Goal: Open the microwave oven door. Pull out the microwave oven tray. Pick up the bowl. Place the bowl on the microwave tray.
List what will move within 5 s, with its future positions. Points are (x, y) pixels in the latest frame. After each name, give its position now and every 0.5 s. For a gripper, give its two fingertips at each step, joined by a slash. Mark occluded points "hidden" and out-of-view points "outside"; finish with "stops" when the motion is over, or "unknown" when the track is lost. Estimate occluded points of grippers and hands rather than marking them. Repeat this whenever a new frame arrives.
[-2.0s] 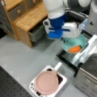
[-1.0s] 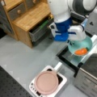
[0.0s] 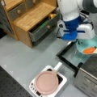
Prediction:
teal bowl: (88, 45) (90, 48) (91, 51) (90, 52) stops
orange toy carrot: (90, 50) (91, 53) (92, 56) (90, 56) (91, 56) stops
gripper: (79, 43)/(80, 43) (83, 46)/(84, 46) (82, 48)/(83, 48) (81, 49)/(81, 49) (80, 49)/(83, 49) (77, 48)/(87, 50) (78, 44)/(90, 46) (74, 40)/(86, 43) (73, 41)/(85, 43) (65, 43)/(76, 44) (61, 46)/(72, 47)

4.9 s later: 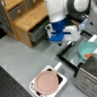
gripper: (61, 45)/(72, 46) (59, 48)/(70, 49) (57, 49)/(68, 49) (58, 51)/(68, 50) (58, 53)/(68, 52) (58, 53)/(68, 52) (58, 53)/(68, 52) (58, 53)/(68, 52) (58, 53)/(68, 52) (56, 54)/(67, 53) (54, 54)/(65, 53)

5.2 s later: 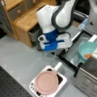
teal bowl: (90, 52) (90, 52) (90, 52) (90, 52) (90, 52) (91, 51) (92, 51) (94, 52) (95, 53) (95, 53) hidden
black-framed glass oven door: (80, 50) (80, 50) (80, 50) (80, 50) (80, 49) (82, 48) (83, 47) (85, 46) (87, 46) (89, 46) (89, 45)
silver oven tray: (88, 53) (88, 53) (88, 53) (88, 53) (88, 53) (88, 53) (89, 53) (91, 54) (94, 55) (95, 56) hidden
stainless steel oven: (92, 74) (92, 74) (92, 74) (92, 74) (92, 74) (92, 74) (92, 74) (91, 73) (91, 73) (91, 72) (90, 70)
gripper: (55, 54)/(66, 53) (58, 54)/(69, 52) (60, 56)/(71, 54) (63, 57)/(73, 55) (66, 54)/(75, 50) (68, 52)/(77, 48) (72, 50)/(82, 46) (77, 48)/(88, 44) (79, 47)/(90, 43) (83, 48)/(95, 44) (84, 47)/(95, 43)

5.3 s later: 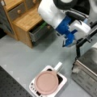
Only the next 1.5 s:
black-framed glass oven door: (89, 45) (91, 49) (92, 51) (93, 52)
gripper: (83, 45)/(91, 41) (79, 51)/(91, 52) (84, 53)/outside (82, 41)/(95, 48)

